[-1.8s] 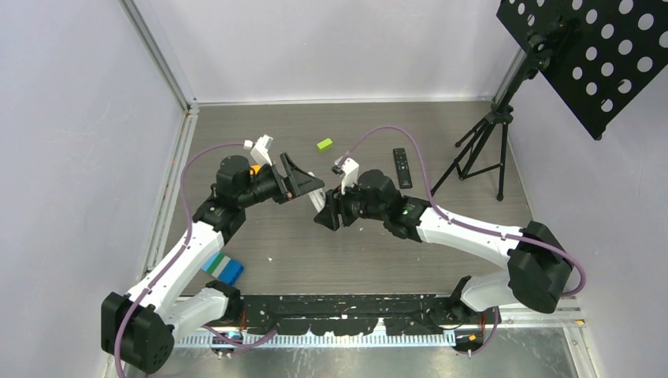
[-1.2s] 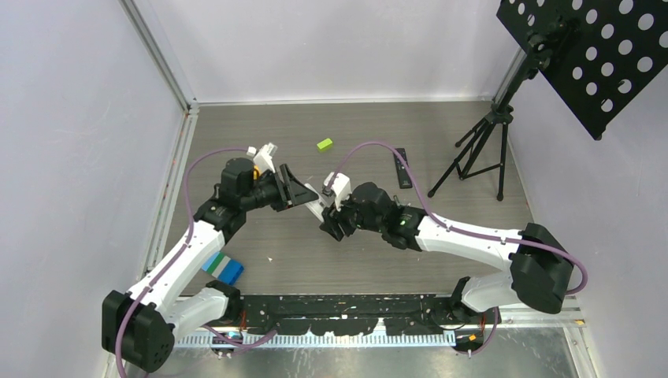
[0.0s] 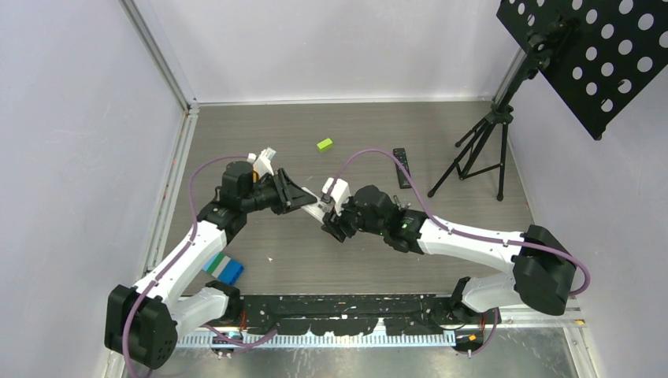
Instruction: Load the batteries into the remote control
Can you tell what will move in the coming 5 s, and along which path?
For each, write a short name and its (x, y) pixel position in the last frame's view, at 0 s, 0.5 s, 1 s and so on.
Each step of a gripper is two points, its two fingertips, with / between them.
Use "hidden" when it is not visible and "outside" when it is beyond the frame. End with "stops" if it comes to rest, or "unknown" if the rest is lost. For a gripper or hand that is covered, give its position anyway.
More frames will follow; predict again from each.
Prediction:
white remote control: (315, 208) (318, 212) (320, 216) (320, 220) (319, 222) (319, 222) (319, 221) (318, 218) (316, 214) (316, 211) (322, 212)
robot's left gripper: (312, 201)/(315, 199) (310, 207)/(313, 206) (316, 210)/(319, 209) (315, 218)/(318, 216) (313, 217)/(317, 215) (314, 216)/(317, 215) (314, 216)/(317, 214) (312, 213)/(316, 211) (312, 210)/(316, 209) (312, 205)/(316, 204) (318, 209)/(322, 207)
robot's right gripper: (324, 226)/(332, 211) (327, 221)/(347, 207) (332, 214)/(345, 220) (333, 214)/(344, 223) (330, 218)/(342, 227) (331, 218)/(339, 225) (329, 218)/(338, 226) (326, 214)/(334, 221) (326, 211)/(333, 218) (325, 207)/(331, 212) (327, 206)/(331, 209)

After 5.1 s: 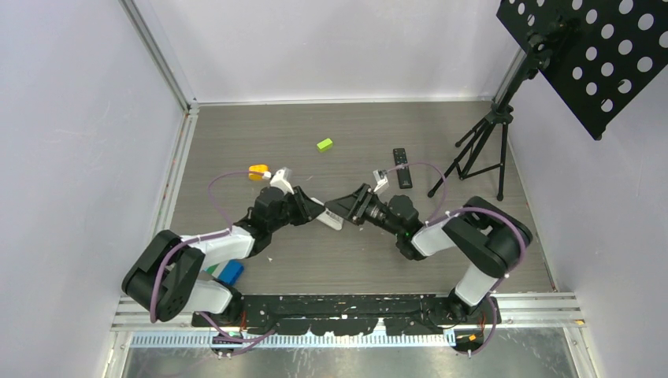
white remote control: (324, 213) (322, 215) (322, 215) (322, 214) (322, 213) (322, 211) (312, 211) (327, 223) (337, 224) (337, 217) (335, 214)
white battery cover: (332, 218) (329, 219) (330, 220) (329, 219) (330, 217) (333, 214) (351, 223) (360, 229) (360, 229) (360, 229) hidden
robot's left gripper: (318, 209)/(323, 208) (315, 211)/(320, 210) (317, 210)/(322, 210) (317, 209)/(322, 208) (317, 208)/(321, 207) (316, 207)/(321, 206) (307, 203)/(313, 203) (324, 219)/(328, 220) (341, 227)/(342, 230) (343, 211)/(346, 218) (339, 198)/(343, 202)
robot's right gripper: (326, 203)/(330, 206) (342, 209)/(349, 215) (336, 216)/(344, 223) (334, 214)/(338, 219) (335, 214)/(338, 218) (340, 213)/(342, 216) (360, 222)/(365, 225) (344, 220)/(357, 217) (342, 247)/(346, 238) (334, 233)/(334, 229) (328, 224)/(328, 222)

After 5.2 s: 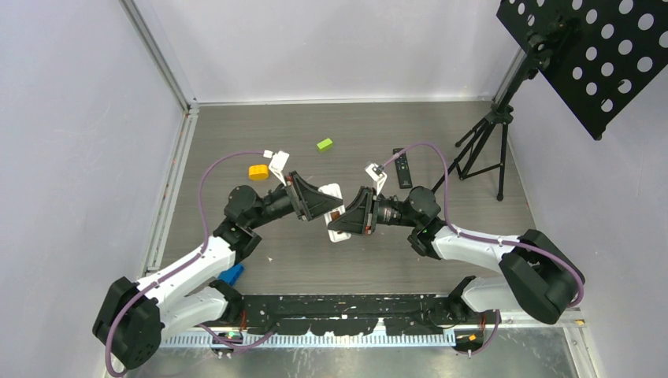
white remote control: (334, 213) (335, 214) (329, 215) (320, 221) (320, 224) (320, 226) (323, 227) (326, 227) (329, 220) stops
small dark battery: hidden hidden hidden hidden (407, 206) (407, 206) hidden hidden hidden (333, 221) (332, 222)
robot's left gripper: (339, 196)/(342, 199) (339, 194)/(342, 196) (332, 198)/(334, 200) (326, 204)/(330, 207) (327, 207)/(331, 209) (326, 210)/(330, 213) (326, 211)/(330, 212) (329, 211)/(333, 210) (330, 204)/(333, 202) stops
robot's right gripper: (328, 225)/(328, 223) (328, 227)/(328, 225) (338, 217)/(343, 211) (381, 202)/(398, 205) (395, 196)/(410, 197) (408, 201)/(415, 203) (408, 204)/(408, 204) (377, 190)/(378, 190) (345, 205)/(345, 205) (332, 210)/(333, 209) (330, 214)/(333, 212)

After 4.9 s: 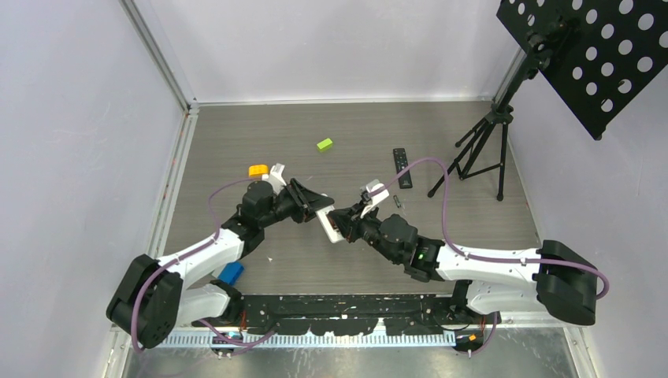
white remote control: (329, 218) (328, 218) (327, 208) (328, 197) (324, 191) (322, 193) (320, 193) (320, 192) (321, 193) (318, 190) (313, 192)
small dark battery: (332, 222) (330, 222) (329, 211) (329, 200) (326, 193) (324, 195) (322, 195) (322, 194) (323, 195) (321, 193) (314, 196)
robot's left gripper: (330, 204)/(332, 200) (330, 202)/(331, 199) (325, 198)/(327, 195) (323, 181)/(326, 178) (320, 176)/(323, 173) (317, 178)/(320, 174) (314, 178)/(318, 175) stops
robot's right gripper: (331, 212)/(333, 211) (332, 219)/(337, 215) (348, 195)/(367, 195) (341, 195)/(349, 210) (337, 184)/(341, 201) (333, 184)/(338, 202) (325, 190)/(330, 208) (323, 186)/(325, 206) (318, 182)/(319, 201) (318, 187)/(317, 196) (328, 187)/(329, 205)

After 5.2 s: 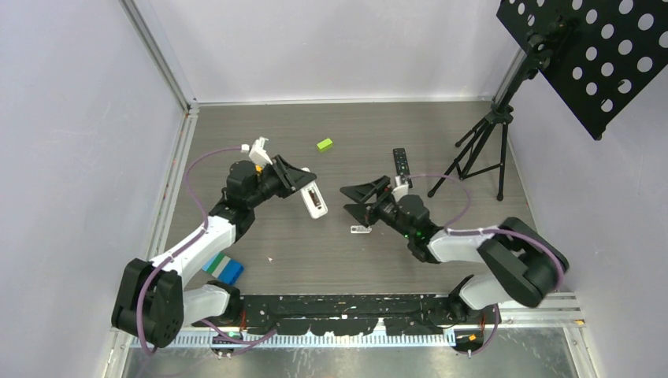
white remote control: (312, 193) (316, 204) (317, 209) (317, 208) (319, 205) (321, 203) (324, 202) (324, 202) (324, 201) (324, 200) (322, 195)
small dark battery: (312, 197) (315, 211) (316, 216) (317, 216) (318, 212) (321, 209) (324, 207) (324, 206) (324, 205) (324, 204) (323, 198)
small dark battery: hidden hidden hidden hidden hidden (350, 194) (329, 205) (328, 205) hidden hidden (327, 203)
robot's left gripper: (312, 177)/(315, 175) (322, 189)/(324, 190) (324, 191)/(326, 193) (325, 192)/(327, 194) (323, 186)/(325, 187) (324, 187)/(326, 185) (325, 185)/(327, 183) (325, 184)/(327, 182) (326, 185)/(327, 182) (326, 185)/(327, 181) (320, 178)/(319, 173)
robot's right gripper: (342, 188)/(345, 204) (385, 198)/(407, 207) (397, 208)/(415, 212) (398, 201)/(403, 202) (393, 196)/(394, 196) (351, 199)/(351, 199) (331, 205)/(331, 205) (330, 212)/(332, 211) (326, 211)/(330, 210) (322, 206)/(331, 204) (327, 193)/(349, 192)

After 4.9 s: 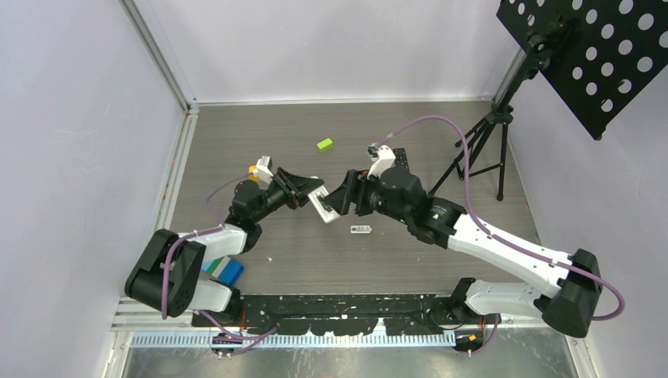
white remote control: (323, 200) (321, 183) (323, 180) (325, 180) (328, 181) (328, 187) (328, 194) (327, 196) (324, 198) stops
small dark battery: (324, 204) (322, 185) hidden hidden hidden hidden (327, 200) (326, 202) (323, 205) stops
robot's left gripper: (322, 184)/(322, 180) (320, 166)/(317, 161) (323, 164)/(320, 160) (324, 162)/(321, 158) (329, 161)/(328, 158) (333, 171)/(333, 169) (333, 176)/(334, 174) (333, 178)/(334, 176) (330, 180)/(332, 180) (330, 182)/(332, 181) (323, 183)/(326, 182)
robot's right gripper: (326, 198)/(345, 195) (326, 185)/(344, 189) (321, 184)/(331, 190) (322, 183)/(326, 186) (319, 186)/(333, 194) (329, 191)/(334, 192) (329, 201)/(332, 200) (326, 201)/(334, 199) (330, 196)/(336, 195) (326, 199)/(330, 198) (323, 201)/(337, 196)

